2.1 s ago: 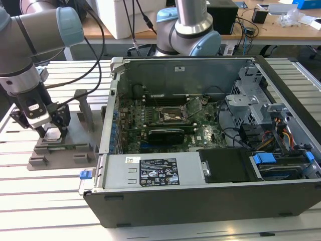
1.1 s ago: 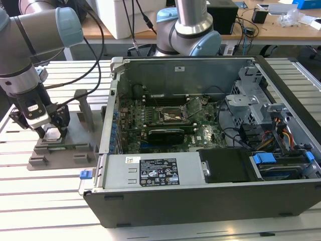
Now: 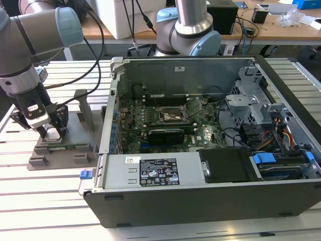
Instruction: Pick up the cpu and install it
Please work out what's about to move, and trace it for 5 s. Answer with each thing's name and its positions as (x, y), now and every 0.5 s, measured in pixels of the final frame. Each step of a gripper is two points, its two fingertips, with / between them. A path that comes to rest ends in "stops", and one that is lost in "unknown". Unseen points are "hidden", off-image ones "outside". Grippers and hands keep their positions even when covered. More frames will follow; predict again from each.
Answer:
silver square CPU chip: (53, 134) (53, 134) (53, 134) (52, 133) (51, 131) (48, 126) (43, 119) (40, 114) (36, 107) (33, 101) (29, 95)
gripper: (61, 136)/(46, 137) (61, 136)/(46, 137) (61, 136)/(46, 137) (61, 136)/(46, 137) (60, 134)/(44, 135) (58, 129)/(42, 131) (53, 120)/(36, 121) (51, 115)/(33, 116) (47, 109)/(29, 110) (44, 102)/(25, 103) (41, 96)/(22, 97)

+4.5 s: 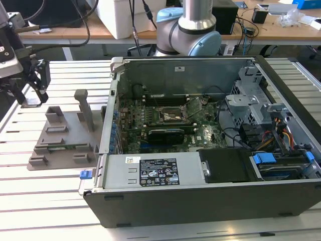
silver square CPU chip: (33, 101) (29, 95) (25, 89) (21, 82) (18, 76) (15, 70) (12, 63) (14, 63) (23, 63) (34, 63) (42, 63)
gripper: (44, 102)/(25, 103) (41, 96)/(22, 97) (38, 91)/(18, 92) (35, 85)/(15, 86) (31, 77)/(10, 78) (26, 67)/(4, 68) (26, 66)/(4, 67) (27, 66)/(5, 67) (37, 66)/(15, 67) (47, 66)/(26, 67) (56, 66)/(34, 67)

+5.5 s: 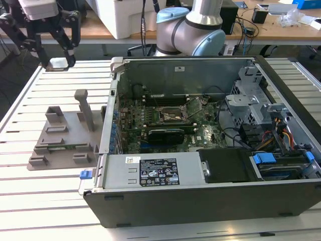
silver square CPU chip: (58, 64) (72, 64) (83, 65) (98, 66) (112, 68) (125, 70) (136, 73) (147, 76) (158, 78) (164, 81) (165, 84)
gripper: (69, 66)/(47, 67) (83, 67)/(61, 68) (95, 67)/(74, 68) (109, 68)/(88, 69) (122, 71)/(102, 71) (136, 73)/(117, 74) (149, 76)/(130, 77) (159, 78)/(141, 79) (168, 80)/(151, 81) (172, 83)/(155, 83) (172, 86)/(156, 87)

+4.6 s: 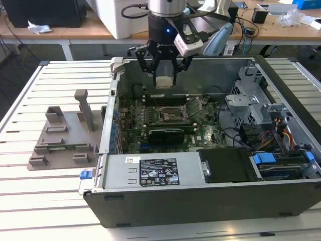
silver square CPU chip: (164, 82) (165, 85) (166, 88) (168, 90) (170, 92) (172, 94) (174, 96) stops
gripper: (172, 83)/(155, 84) (172, 87)/(156, 87) (173, 90)/(157, 91) (175, 92)/(160, 93) (178, 93)/(163, 94) (181, 95)/(166, 96) (181, 97)/(166, 98) stops

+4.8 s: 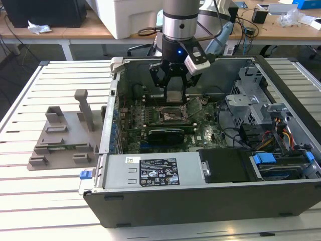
gripper: (181, 98)/(166, 98) (181, 99)/(166, 97) (181, 99)/(166, 97) (180, 100)/(165, 97) (180, 100)/(165, 97) (179, 101)/(165, 97) (179, 102)/(165, 96) (178, 102)/(165, 96) (177, 102)/(165, 96) stops

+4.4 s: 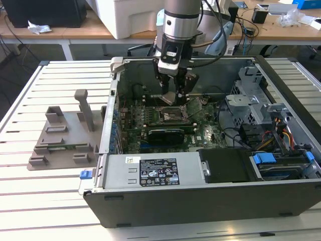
gripper: (177, 103)/(165, 96) (176, 103)/(165, 96) (175, 103)/(165, 95) (174, 104)/(166, 95) (174, 104)/(166, 95) (173, 104)/(166, 95) (172, 104)/(166, 95) (171, 104)/(166, 95) stops

